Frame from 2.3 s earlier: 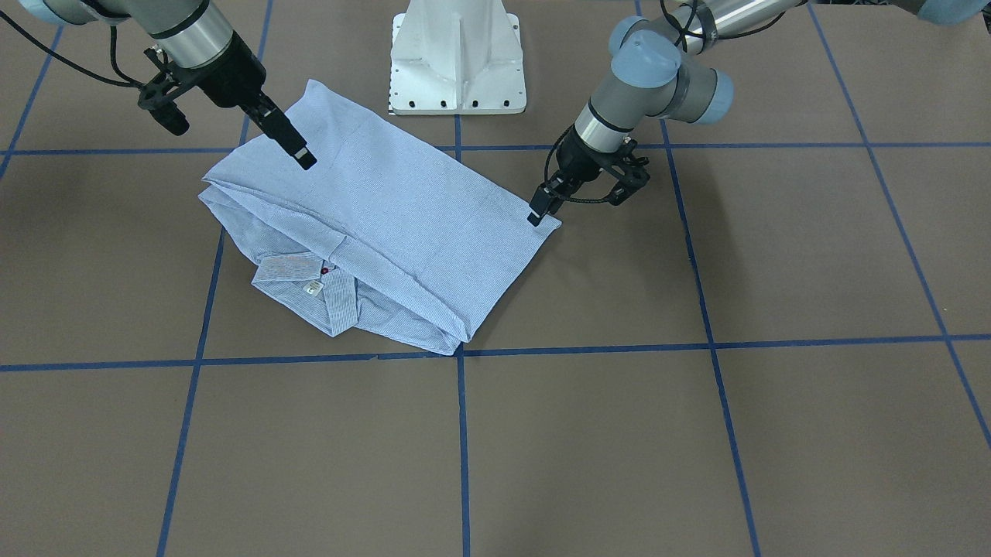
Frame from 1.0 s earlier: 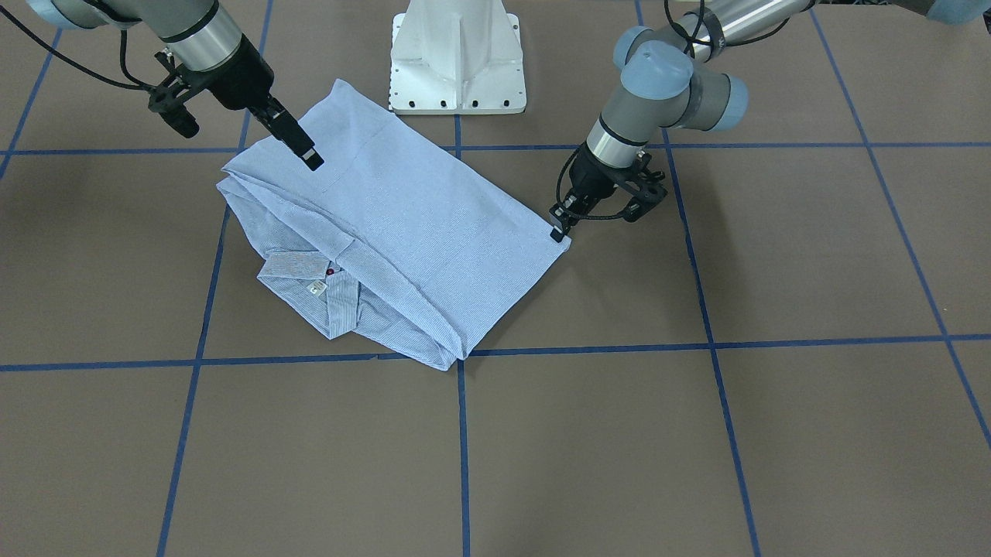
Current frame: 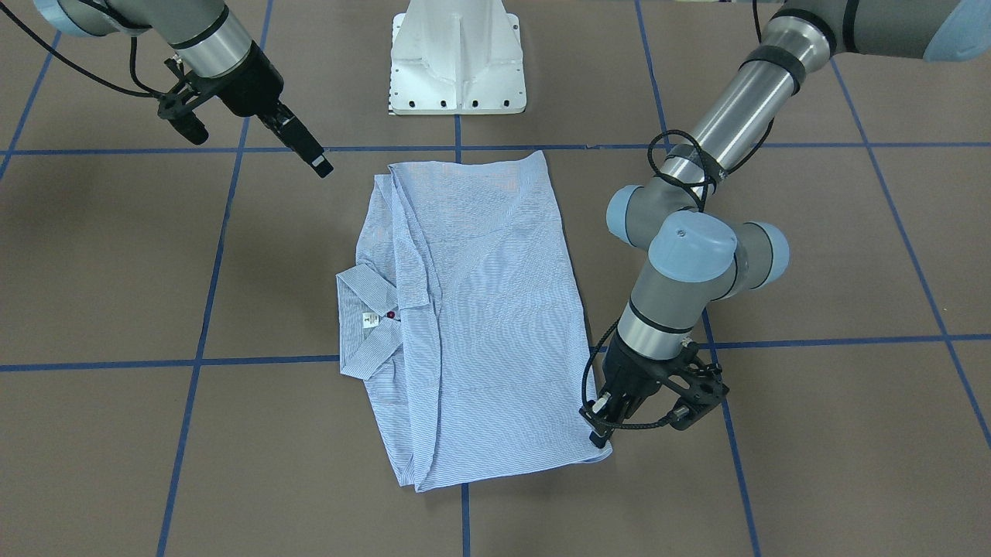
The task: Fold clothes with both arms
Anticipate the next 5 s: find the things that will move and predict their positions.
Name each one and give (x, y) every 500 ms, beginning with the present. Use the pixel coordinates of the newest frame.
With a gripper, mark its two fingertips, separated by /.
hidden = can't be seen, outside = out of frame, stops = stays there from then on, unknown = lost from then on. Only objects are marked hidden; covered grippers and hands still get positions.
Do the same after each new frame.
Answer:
robot's left gripper: (598, 442)/(597, 442) (639, 393)/(606, 401) (685, 327)/(635, 331) (693, 320)/(644, 323) (695, 318)/(646, 321) (693, 316)/(644, 318) (691, 310)/(642, 312) (691, 297)/(640, 299) (691, 280)/(640, 281) (707, 260)/(657, 259) (708, 257)/(658, 256)
robot's right gripper: (328, 174)/(302, 149) (369, 201)/(333, 182) (415, 205)/(361, 204) (435, 224)/(384, 234) (429, 232)/(382, 245) (420, 232)/(372, 244) (389, 233)/(340, 245) (349, 224)/(297, 237) (368, 228)/(317, 241) (391, 250)/(341, 263) (384, 272)/(333, 285)

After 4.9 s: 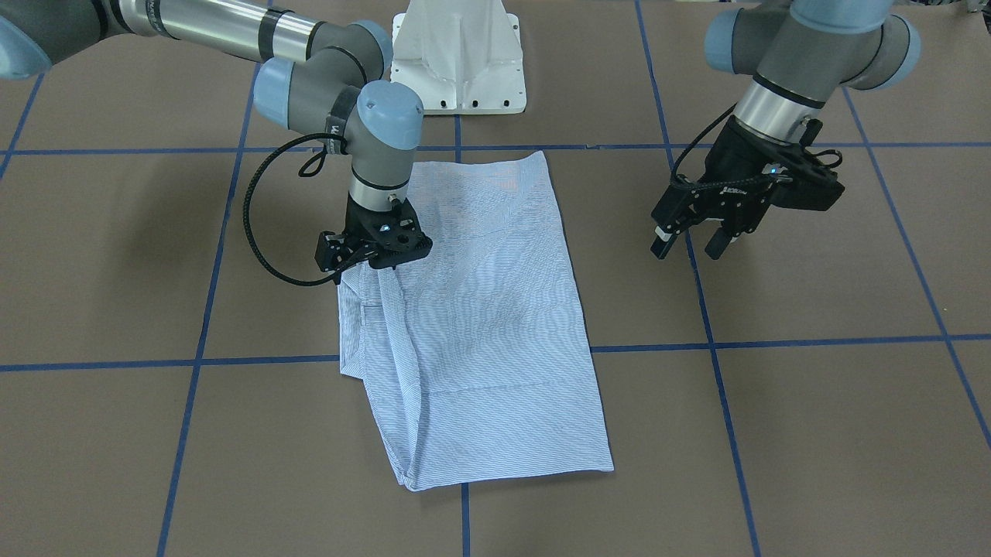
robot's left gripper: (708, 258)/(658, 256) (708, 258)/(658, 256) (708, 258)/(658, 256) (704, 256)/(655, 255) (700, 251)/(651, 249) (700, 251)/(652, 250) (702, 251)/(655, 251) (704, 250)/(656, 250) (705, 248)/(657, 247) (701, 242)/(656, 243) (616, 207)/(579, 213)
robot's right gripper: (388, 268)/(338, 281) (342, 284)/(288, 300) (349, 262)/(291, 269) (390, 212)/(341, 198) (400, 194)/(369, 172) (399, 190)/(374, 167) (399, 190)/(377, 168) (399, 191)/(377, 171) (394, 187)/(387, 180) (394, 178)/(393, 177) (390, 167)/(389, 167)

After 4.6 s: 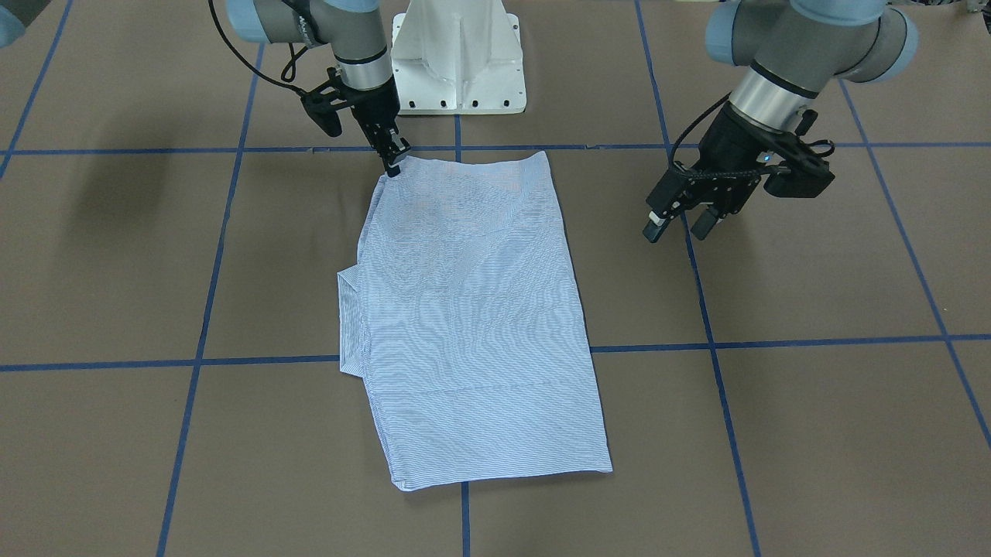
light blue striped shirt: (472, 323) (471, 319) (471, 317) (471, 316) (471, 316) (469, 307) (465, 295) (462, 283) (468, 299) (477, 323) (484, 344)
robot's left gripper: (692, 237)/(647, 239) (597, 197)/(561, 203) (556, 162)/(529, 171) (547, 160)/(527, 167) (540, 161)/(529, 165) (531, 153)/(530, 153) (531, 108)/(531, 108) (549, 129)/(549, 129) (574, 220)/(573, 220) (582, 304)/(582, 304) (601, 379)/(600, 380)
robot's right gripper: (394, 175)/(394, 175) (388, 166)/(388, 165) (388, 163)/(388, 163) (390, 162)/(389, 162) (390, 161)/(390, 161) (389, 156)/(388, 156) (380, 118)/(379, 118) (364, 148)/(364, 148) (366, 247)/(365, 246) (387, 329)/(386, 328) (390, 387)/(389, 385)

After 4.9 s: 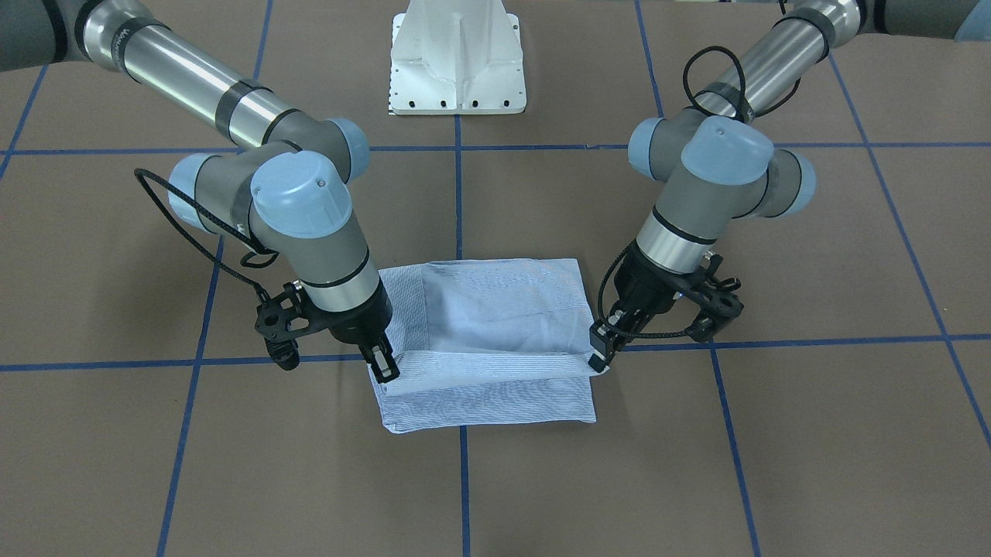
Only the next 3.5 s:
robot's left gripper: (594, 365)/(594, 365) (647, 418)/(622, 434) (678, 407)/(642, 421) (777, 359)/(732, 353) (942, 298)/(884, 278) outside outside outside
robot's right gripper: (390, 375)/(390, 374) (373, 446)/(357, 418) (331, 461)/(298, 415) (165, 432)/(111, 408) outside outside outside outside

